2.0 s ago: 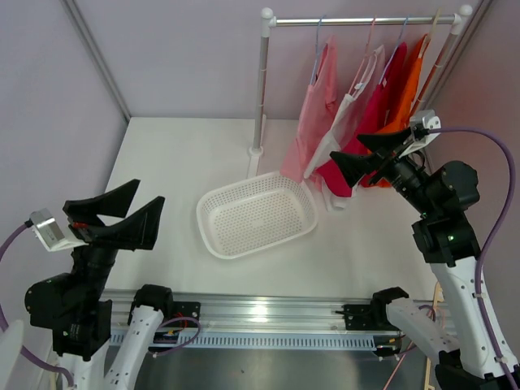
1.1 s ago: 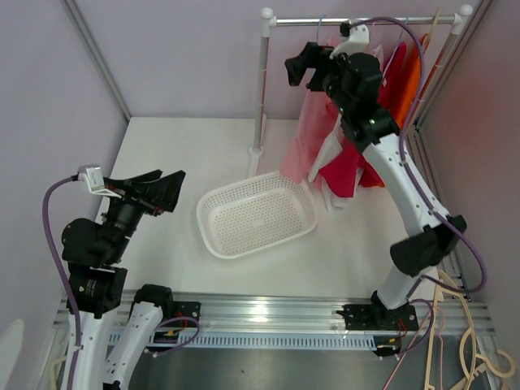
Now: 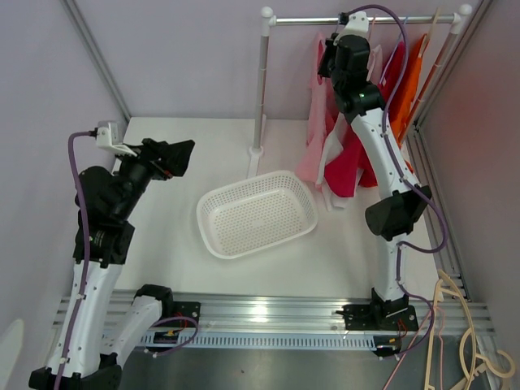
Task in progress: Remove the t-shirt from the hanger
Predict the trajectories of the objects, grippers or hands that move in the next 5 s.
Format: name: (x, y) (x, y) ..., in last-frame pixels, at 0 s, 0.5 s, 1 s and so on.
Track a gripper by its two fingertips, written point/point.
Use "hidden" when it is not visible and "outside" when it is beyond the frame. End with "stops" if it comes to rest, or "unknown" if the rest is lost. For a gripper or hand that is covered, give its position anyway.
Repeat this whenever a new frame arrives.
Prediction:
pink t-shirt: (323, 122) (325, 112) (323, 142) (335, 172) (335, 169) (336, 218) (324, 229) (283, 192) (236, 173) (237, 191) (242, 218)
white t-shirt: (348, 132) (351, 132) (353, 132) (353, 132) (353, 132) (348, 133) (348, 136) (347, 139) stops
blue wire hanger: (333, 73) (335, 55) (345, 97) (356, 133) (356, 131) (358, 156) (369, 205) (370, 184) (335, 129) (312, 91) (308, 79)
robot's left gripper: (168, 141)/(192, 140) (189, 104)/(216, 113) (284, 157)/(302, 194) (324, 222)/(342, 259) (352, 241)/(352, 241) (355, 321)/(355, 321) (309, 198)/(309, 198) (277, 93)/(277, 93) (269, 91)/(269, 91) (252, 70)/(252, 70) (264, 196)/(264, 196)
robot's right gripper: (325, 55)/(325, 55) (332, 33)/(332, 33) (340, 78)/(340, 78) (354, 112)/(354, 112) (354, 113)/(354, 113) (350, 111)/(350, 111) (355, 171)/(355, 171) (373, 157)/(373, 157) (329, 97)/(329, 97) (306, 71)/(306, 71) (303, 55)/(303, 55)

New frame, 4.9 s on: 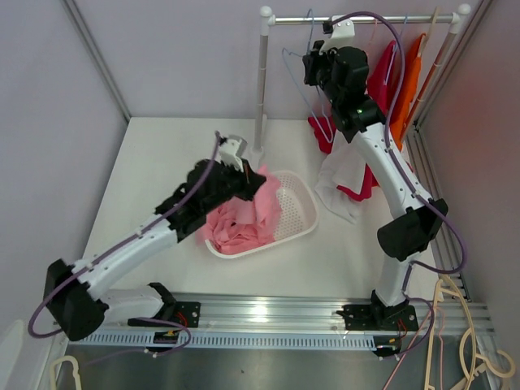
white t-shirt: (345, 142) (345, 142) (345, 142) (345, 142) (345, 142) (345, 137) (346, 145) (347, 186) (348, 212) (350, 224) (348, 238)
blue wire hanger: (310, 80) (304, 77) (300, 75) (300, 73) (297, 73) (298, 75) (299, 78) (295, 75) (291, 74) (294, 76) (296, 77)
pink wire hanger: (365, 77) hidden hidden (365, 77) (365, 77) (362, 75) (363, 90) (373, 140) (379, 168) (373, 170) (372, 175)
robot's left gripper: (264, 177)/(264, 177) (257, 215)/(279, 217) (244, 181)/(270, 184) (246, 186)/(273, 192) (245, 186)/(273, 192) (245, 185)/(273, 192) (250, 185)/(277, 196) (297, 204)/(315, 236) (343, 257)/(350, 295) (365, 254)/(365, 254) (366, 358)/(366, 358)
robot's right gripper: (305, 58)/(305, 58) (282, 53)/(301, 50) (329, 45)/(354, 45) (363, 46)/(382, 49) (359, 56)/(367, 57) (361, 54)/(361, 54) (362, 51)/(362, 51) (364, 135)/(364, 135) (385, 144)/(385, 144) (378, 147)/(378, 147) (367, 151)/(367, 151)

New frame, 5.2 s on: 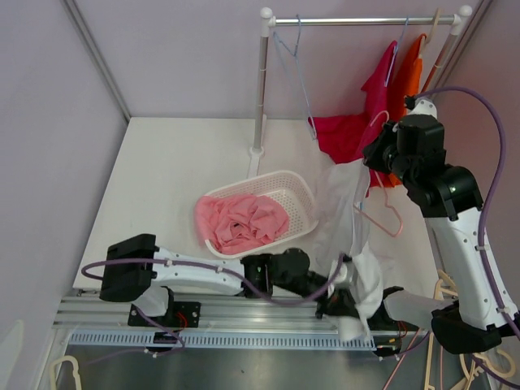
white t-shirt: (346, 242) (346, 242) (285, 152) (216, 140) (258, 139) (260, 192) (260, 199) (260, 207) stops
blue wire hanger: (297, 76) (298, 75) (298, 72) (298, 72) (299, 73) (297, 74) (293, 75) (288, 76) (285, 75) (295, 77) (299, 75)
pink wire hanger: (374, 179) (398, 213) (379, 170) (369, 113) (380, 94) (354, 92) (339, 83) (324, 74) (308, 77) (307, 77) (309, 73)
robot's left gripper: (363, 315)/(363, 315) (328, 186)/(328, 186) (261, 70)/(261, 70) (249, 26)/(249, 26) (244, 36)/(244, 36) (224, 156)/(224, 156) (245, 209)/(245, 209) (245, 223)/(262, 225) (235, 216)/(260, 218) (232, 213)/(257, 216) (231, 201)/(257, 206)
robot's right gripper: (366, 150)/(366, 150) (386, 175)/(386, 175) (380, 129)/(380, 129) (370, 66)/(370, 66) (379, 49)/(379, 49) (340, 58)/(340, 58) (343, 43)/(343, 43) (312, 48)/(312, 48) (297, 56)/(306, 55) (323, 62)/(351, 62) (373, 39)/(400, 44)

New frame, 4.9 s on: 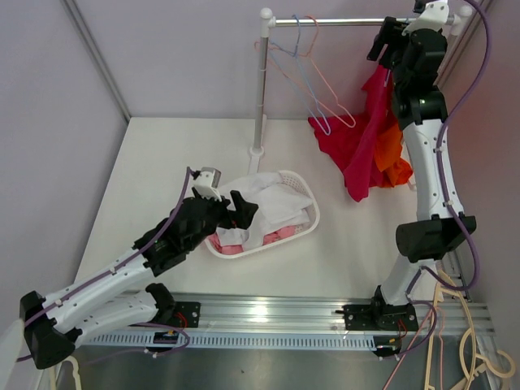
crimson t-shirt: (362, 132) (361, 130) (361, 127) (361, 128) (356, 141) (355, 169) (356, 179) (355, 181) (356, 177) (357, 189) (357, 223)
orange t-shirt: (398, 118) (398, 118) (398, 118) (404, 122) (409, 120) (409, 117) (408, 117) (408, 117) (408, 117) (406, 117) (404, 119)
pink wire hanger: (309, 73) (309, 72) (309, 72) (316, 80) stops
pale blue wire hanger: (391, 75) hidden hidden (392, 77) (382, 100) (393, 128) (398, 143) (398, 147) (399, 143) (392, 145) (395, 157)
white and chrome clothes rack: (357, 89) (357, 89) (357, 89) (365, 95) stops
robot's left gripper: (231, 201)/(256, 205) (231, 201)/(257, 206) (231, 200)/(258, 206) (239, 175)/(265, 192) (254, 176)/(278, 199) (311, 205)/(325, 239) (362, 218)/(372, 256) (373, 233)/(381, 263) (367, 224)/(383, 251) (380, 256)/(380, 256) (375, 297)/(375, 297)
robot's right gripper: (376, 38)/(404, 43) (374, 52)/(399, 57) (391, 55)/(391, 55) (391, 61)/(391, 61) (381, 68)/(381, 68) (390, 105)/(390, 105) (395, 123)/(395, 123) (395, 125)/(395, 125) (397, 120)/(397, 120) (390, 120)/(390, 120) (391, 132)/(391, 132)

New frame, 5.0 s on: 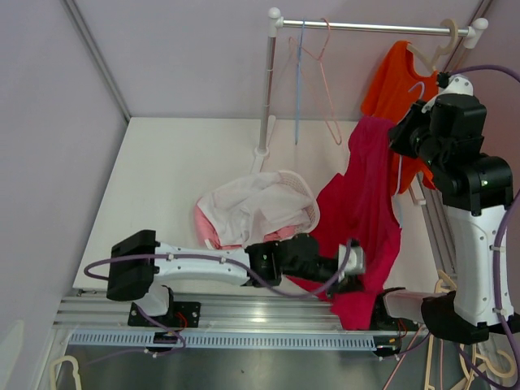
crimson t-shirt: (357, 226) (339, 228) (326, 213) (293, 172) (264, 141) (265, 160) (264, 193) stops
pale blue wire hanger: (395, 158) (399, 184) (399, 175) (389, 128) (379, 90) (359, 78) (346, 76) (334, 77) (327, 79) stops
robot's left gripper: (371, 288)/(371, 288) (336, 190)/(336, 190) (332, 192)/(332, 192) (302, 83)/(302, 83) (263, 7)/(263, 7) (264, 140)/(264, 140) (259, 202)/(259, 202) (239, 211)/(263, 211) (228, 189)/(256, 189) (229, 190)/(258, 193) (231, 181)/(261, 186)
robot's right gripper: (392, 131)/(392, 131) (389, 163)/(389, 163) (410, 158)/(410, 158) (388, 107)/(388, 107) (382, 60)/(382, 60) (358, 55)/(358, 55) (332, 58)/(332, 58) (322, 59)/(340, 57) (390, 58)/(415, 60) (421, 59)/(448, 64) (424, 57)/(448, 62)

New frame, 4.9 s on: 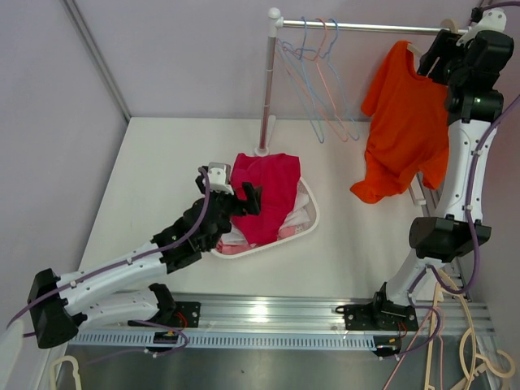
orange t-shirt: (403, 126) (403, 126) (401, 125) (404, 134) (402, 178) (393, 188) (389, 188) (390, 188) (391, 200) (390, 210) (386, 219)
beige plastic hanger: (431, 60) (432, 60) (434, 58) (447, 66) (441, 119) (421, 135) (415, 135) (416, 139) (413, 150) (409, 154) (400, 154)
robot's left gripper: (231, 182)/(261, 186) (234, 180)/(264, 185) (232, 178)/(262, 184) (247, 151)/(277, 169) (333, 195)/(345, 229) (385, 210)/(389, 250) (397, 215)/(408, 252) (394, 226)/(394, 226) (378, 295)/(378, 295) (382, 321)/(382, 321) (421, 292)/(421, 292)
robot's right gripper: (424, 59)/(448, 64) (428, 53)/(431, 54) (429, 49)/(429, 49) (444, 66)/(444, 66) (439, 115)/(439, 115) (418, 128)/(418, 128) (416, 129)/(416, 129) (419, 126)/(419, 126) (415, 130)/(416, 130) (415, 133)/(415, 133) (397, 130)/(397, 130)

